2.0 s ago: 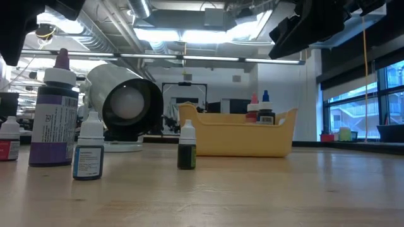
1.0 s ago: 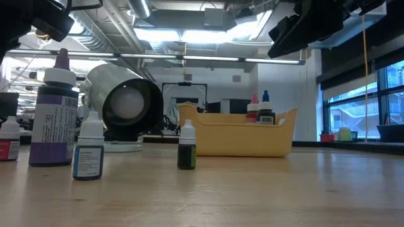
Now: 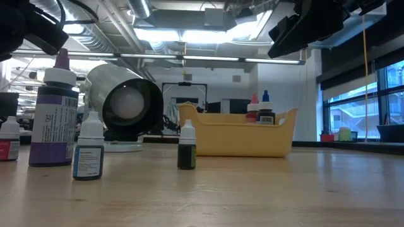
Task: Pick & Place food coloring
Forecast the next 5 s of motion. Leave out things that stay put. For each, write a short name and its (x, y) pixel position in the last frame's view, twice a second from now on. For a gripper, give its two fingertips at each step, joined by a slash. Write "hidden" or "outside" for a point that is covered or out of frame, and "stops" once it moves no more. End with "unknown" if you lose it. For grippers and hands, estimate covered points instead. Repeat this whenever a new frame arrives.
large yellow food coloring bottle: hidden hidden (134, 3) (157, 30) (193, 75) (230, 120) (230, 120) (243, 119) stops
robot's left gripper: outside outside outside outside (227, 45)/(226, 37) (222, 100)/(220, 97) (221, 101)/(218, 97) (220, 102)/(215, 93) (204, 41)/(194, 21) outside outside
robot's right gripper: (279, 49)/(269, 55) (279, 49)/(269, 54) (278, 49)/(269, 54) (283, 54)/(273, 60) (288, 61)/(280, 68) (295, 68)/(287, 75) (295, 68)/(287, 75) (295, 68)/(287, 75) (295, 68)/(287, 75) (279, 49)/(271, 58) (260, 7)/(246, 29)

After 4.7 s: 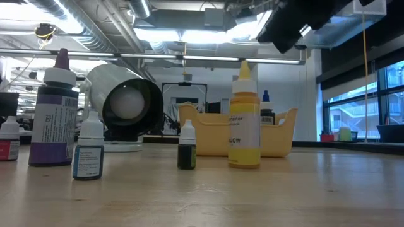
large yellow food coloring bottle: (244, 119) (244, 119) (244, 119) (244, 119) (244, 119) (244, 119) (248, 93) (263, 80) (272, 90) (274, 103) (277, 118)
robot's right gripper: (265, 28)/(258, 39) outside/(234, 10) (247, 46)/(231, 59) (251, 74)/(232, 83) (249, 89)/(230, 95) (250, 88)/(232, 94) (249, 86)/(238, 90) (264, 36)/(258, 40) (268, 69)/(264, 70) (277, 91)/(273, 91) (279, 106)/(275, 105)

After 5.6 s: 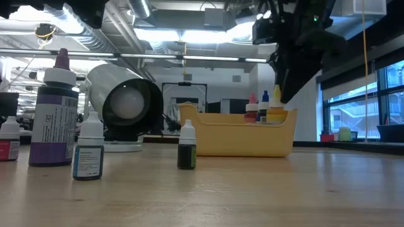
robot's right gripper: (282, 103)/(276, 102) (255, 53)/(250, 59) outside/(212, 7) outside (193, 97)/(178, 98) (187, 139)/(175, 134) (187, 140)/(181, 138) (185, 139)/(179, 136) (186, 139)/(179, 136) (190, 141)/(176, 135) (179, 145)/(166, 140)

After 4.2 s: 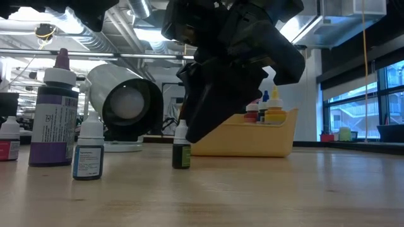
small green food coloring bottle: (182, 146) (182, 146) (183, 146) (185, 140) (204, 55) (216, 78) (220, 90) (225, 102) (228, 109) (227, 110) (208, 97)
robot's left gripper: outside outside outside outside outside outside (118, 3)/outside (118, 4)/outside stops
robot's right gripper: (188, 140)/(178, 136) (186, 139)/(173, 133) (182, 157)/(169, 151) (184, 156)/(179, 154) (202, 60)/(200, 63) (211, 86)/(212, 88) (220, 114)/(221, 114) (224, 112)/(226, 111) (224, 120)/(227, 120) (223, 118)/(226, 118) (198, 105)/(201, 105)

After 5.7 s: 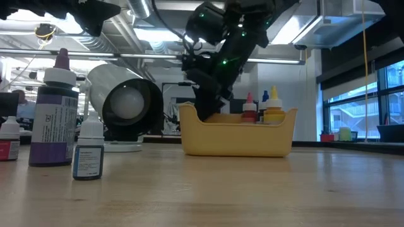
robot's left gripper: (119, 8)/outside (119, 8)/outside (119, 8)/outside (119, 8)/outside (119, 8)/outside (119, 7)/outside (122, 5)/outside outside (123, 8)/outside (119, 26)/outside (96, 93)/(66, 79)
robot's right gripper: (192, 124)/(195, 124) (193, 128)/(195, 128) (193, 128)/(195, 128) (191, 127)/(195, 127) (190, 127)/(194, 126) (246, 78)/(246, 78) (322, 75)/(312, 80) (306, 66)/(296, 73) stops

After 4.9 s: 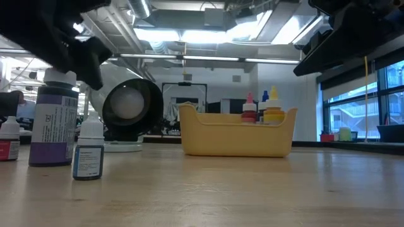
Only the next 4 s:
large purple food coloring bottle: (56, 113) (58, 110) (107, 68) (200, 35) (237, 73) (235, 93) (233, 112) (232, 119) (231, 122)
robot's left gripper: (100, 87)/(70, 72) (87, 99)/(62, 91) (114, 52)/(101, 41) (214, 2)/outside (241, 70)/(245, 67) (238, 89)/(243, 86) (237, 97)/(242, 95) (237, 102)/(242, 101) (235, 74)/(239, 71)

